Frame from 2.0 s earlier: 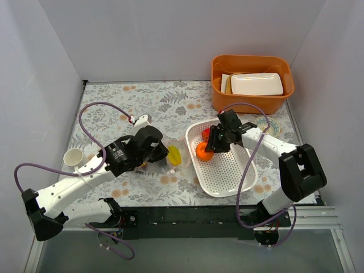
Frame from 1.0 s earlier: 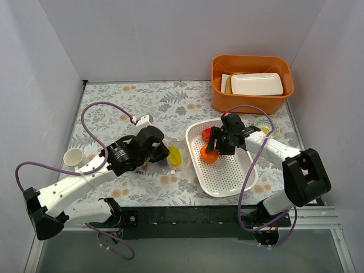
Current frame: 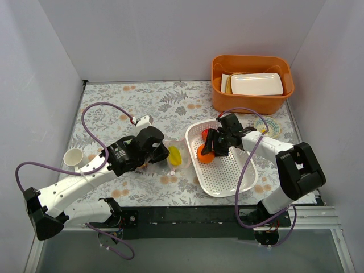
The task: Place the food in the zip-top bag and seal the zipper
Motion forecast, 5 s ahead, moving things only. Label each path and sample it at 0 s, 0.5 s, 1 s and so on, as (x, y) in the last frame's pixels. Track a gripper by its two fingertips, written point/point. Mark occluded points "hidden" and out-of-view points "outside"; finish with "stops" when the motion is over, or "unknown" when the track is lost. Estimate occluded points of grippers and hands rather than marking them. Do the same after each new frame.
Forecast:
orange: (206, 154) (207, 155) (209, 156) (206, 154) (201, 149) (192, 153) (182, 155) (171, 157) (162, 158) (150, 159) (148, 161)
clear zip-top bag: (159, 155) (159, 155) (159, 155) (159, 155) (159, 155) (159, 155) (159, 155) (158, 154) (156, 153) (152, 151) (153, 153)
yellow star fruit: (175, 155) (175, 155) (175, 155) (175, 155) (175, 155) (175, 155) (175, 155) (174, 156) (173, 156) (167, 155) (166, 157)
robot's left gripper: (167, 151)/(168, 151) (168, 152)/(168, 151) (168, 152)/(169, 151) (168, 152)/(169, 152) (169, 152)/(170, 152) (169, 152)/(170, 152) (168, 153)/(169, 153) (166, 151)/(167, 150) (163, 148)/(164, 148) (154, 145)/(155, 145) (157, 148)/(158, 148)
robot's right gripper: (202, 153)/(212, 155) (204, 153)/(213, 155) (205, 156)/(215, 158) (203, 153)/(212, 155) (198, 148)/(207, 150) (188, 154)/(196, 154) (177, 157)/(185, 157) (169, 160)/(176, 160) (163, 159)/(174, 159) (174, 150)/(178, 150) (198, 142)/(212, 143)

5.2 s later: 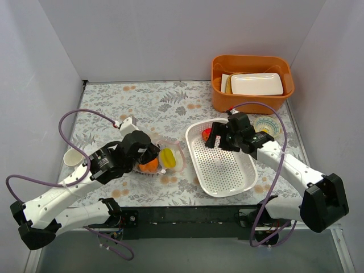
red apple: (209, 135) (209, 135) (209, 135) (209, 135) (210, 136) (210, 138) (215, 136) (219, 134) stops
robot's right gripper: (206, 144)/(222, 147) (209, 143)/(225, 146) (206, 139)/(222, 143) (205, 132)/(220, 136) (206, 132)/(219, 134) (207, 135)/(217, 137) (212, 152)/(221, 153) (214, 142)/(227, 143) (213, 132)/(228, 133) (212, 131)/(228, 131) (212, 135)/(225, 134)

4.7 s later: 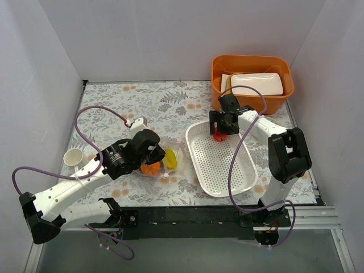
red apple: (220, 134) (218, 135) (217, 141) (214, 147) (212, 146) (211, 146) (212, 143) stops
robot's right gripper: (212, 134)/(227, 133) (212, 136)/(224, 135) (212, 143)/(224, 143) (210, 148)/(222, 147) (210, 150)/(226, 150) (206, 144)/(222, 143) (204, 144)/(220, 144) (204, 149)/(219, 148) (206, 139)/(221, 137) (205, 141)/(219, 138) (205, 144)/(219, 141)

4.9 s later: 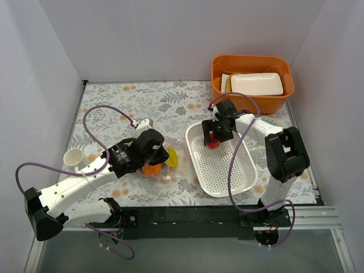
red apple: (213, 141) (213, 141) (213, 142) (212, 142) (206, 145) (183, 155) (174, 155) (169, 162) (167, 159) stops
robot's left gripper: (167, 155)/(168, 154) (167, 155)/(168, 155) (167, 155)/(168, 155) (167, 155)/(168, 155) (168, 155)/(169, 155) (169, 154)/(170, 154) (168, 153)/(169, 153) (164, 151)/(165, 151) (161, 147)/(162, 147) stops
robot's right gripper: (205, 144)/(219, 141) (206, 143)/(218, 141) (206, 144)/(217, 142) (206, 142)/(217, 141) (201, 144)/(212, 144) (177, 159)/(188, 157) (167, 157)/(178, 155) (164, 154)/(178, 151) (177, 152)/(186, 151) (181, 159)/(188, 160) (184, 163)/(186, 163)

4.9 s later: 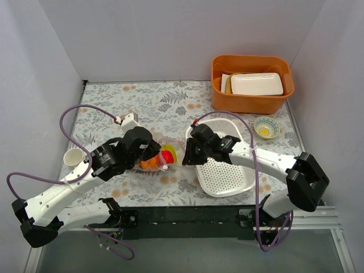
orange: (150, 161) (154, 161) (157, 159) (160, 162) (160, 162) (158, 156) stops
red apple: (166, 158) (167, 158) (166, 154) (161, 148) (160, 146) (170, 143) (172, 143) (173, 143) (172, 144) (171, 146) (170, 148)
clear zip-top bag: (155, 151) (156, 151) (158, 148) (162, 146) (163, 146) (163, 146) (163, 146) (164, 146) (163, 147) (162, 150) (161, 153)
yellow star fruit: (169, 154) (170, 150) (169, 142) (167, 139) (166, 141) hidden hidden hidden hidden hidden (156, 146)
dark purple fruit: (142, 162) (145, 162) (149, 160) (158, 167) (163, 174) (164, 173) (164, 173) (164, 173) (161, 172) (157, 172) (152, 171)
green grapes: hidden hidden (138, 159) (154, 172) (164, 179) (164, 180) (164, 180) (164, 180) (158, 178) (150, 175) (141, 172)
robot's left gripper: (159, 146)/(160, 145) (161, 147)/(163, 147) (173, 149)/(174, 149) (155, 123)/(156, 122) (149, 132)/(151, 131) (147, 112)/(148, 111) (131, 130)/(147, 122) (151, 137)/(156, 135) (139, 125)/(140, 124) (146, 133)/(147, 132) (176, 141)/(178, 140)
robot's right gripper: (183, 163)/(187, 163) (183, 154)/(183, 154) (177, 144)/(177, 144) (167, 120)/(167, 120) (170, 124)/(170, 124) (166, 126)/(166, 126) (164, 124)/(164, 124) (166, 125)/(166, 125) (158, 123)/(158, 123) (157, 131)/(157, 131) (181, 143)/(181, 143)

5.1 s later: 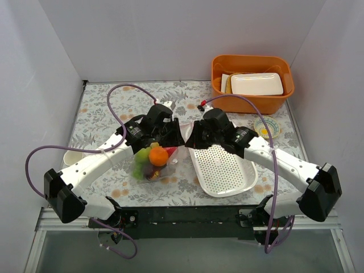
orange: (159, 156) (168, 161) (175, 164) (176, 163) (176, 163) (176, 163) (177, 164) (177, 164) (177, 163) (171, 157) (169, 155)
red apple: (169, 149) (174, 149) (177, 148) (177, 149) (178, 149) (178, 149) (178, 149) (178, 149) (178, 148) (175, 142) (175, 140)
clear zip-top bag: (160, 154) (169, 155) (174, 157) (175, 156) (176, 156) (177, 156) (177, 156) (177, 156) (177, 156) (174, 148) (172, 146)
yellow star fruit: (156, 146) hidden hidden (164, 147) (164, 147) (165, 147) (165, 147) (165, 147) (165, 147) (164, 138) (164, 135)
green apple: (143, 156) hidden hidden hidden hidden hidden hidden (154, 154) hidden (151, 140) (151, 138)
dark purple fruit: (151, 171) (156, 172) (160, 173) hidden hidden hidden hidden hidden hidden hidden hidden
green grapes: (139, 171) (142, 171) (144, 171) (146, 172) hidden hidden hidden hidden hidden (152, 133) (152, 130)
robot's left gripper: (179, 143)/(184, 143) (175, 151)/(187, 151) (169, 167)/(179, 164) (182, 176)/(191, 171) (188, 182)/(199, 177) (184, 177)/(198, 174) (185, 182)/(199, 177) (178, 187)/(192, 181) (170, 178)/(184, 170) (158, 166)/(173, 160) (161, 163)/(173, 155)
robot's right gripper: (186, 144)/(186, 144) (198, 146)/(198, 146) (206, 149)/(206, 149) (210, 152)/(210, 152) (211, 153)/(211, 153) (212, 152)/(212, 152) (212, 152)/(212, 152) (212, 151)/(212, 151) (210, 149)/(210, 149) (205, 150)/(205, 150) (200, 149)/(200, 149)

